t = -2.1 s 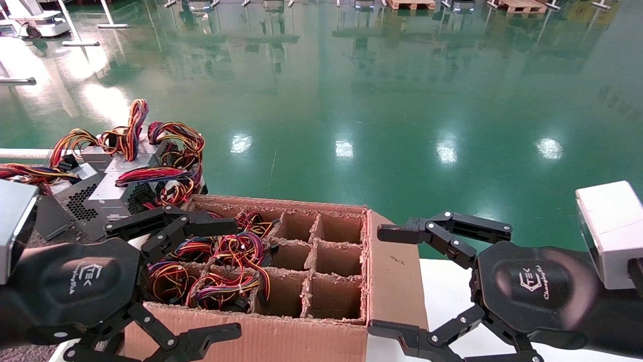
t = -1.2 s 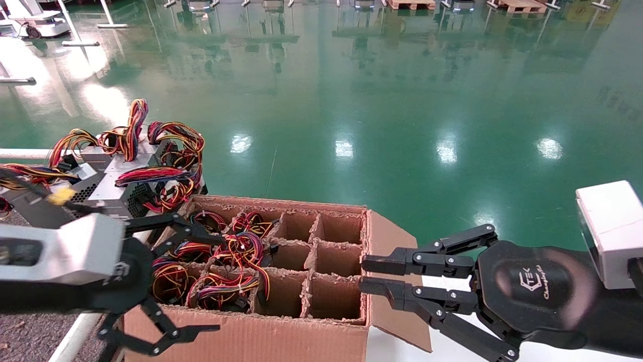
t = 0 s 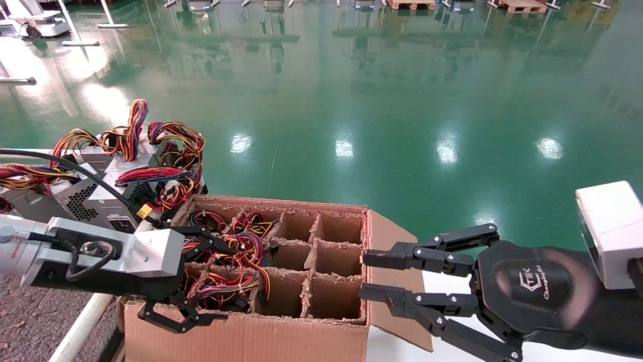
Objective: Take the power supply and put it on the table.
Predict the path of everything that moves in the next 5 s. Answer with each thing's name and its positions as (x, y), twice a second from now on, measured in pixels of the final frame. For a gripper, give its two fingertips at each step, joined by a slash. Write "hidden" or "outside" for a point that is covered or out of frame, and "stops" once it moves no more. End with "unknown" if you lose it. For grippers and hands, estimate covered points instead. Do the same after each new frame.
grey power supply with coloured cables: (225, 301) (225, 301) (225, 301) (225, 301) (226, 300) (223, 282) (208, 252) (156, 193) (64, 231) (57, 238) (67, 240)
robot's left gripper: (235, 302)/(244, 252) (235, 302)/(241, 264) (239, 293)/(241, 277) (239, 291)/(240, 286) (245, 283)/(245, 279) (240, 224)/(239, 221) (193, 111)/(192, 108) (69, 7)/(67, 2) outside outside (5, 88)/(2, 85)
robot's right gripper: (393, 270)/(394, 256) (397, 287)/(399, 242) (406, 304)/(408, 231) (409, 310)/(411, 227) stops

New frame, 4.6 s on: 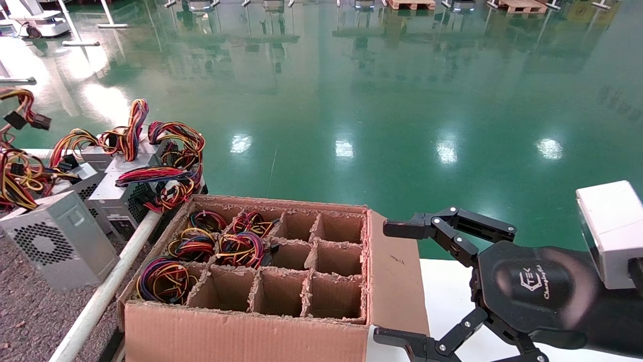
grey power supply with coloured cables: (59, 238) (69, 240) (79, 242) (86, 243) stops
robot's left gripper: outside (13, 90)/(11, 87) (70, 124)/(69, 122) (99, 140)/(98, 138) (99, 138)/(94, 129) (101, 66)/(76, 41) (130, 82)/(100, 46) (170, 129)/(147, 85) (206, 191)/(192, 137) (237, 283)/(233, 207) (244, 315)/(243, 229)

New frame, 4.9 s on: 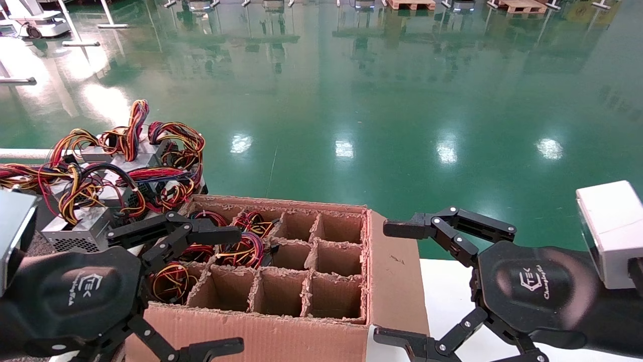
robot's left gripper: (245, 318)/(244, 231) (243, 307)/(241, 224) stops

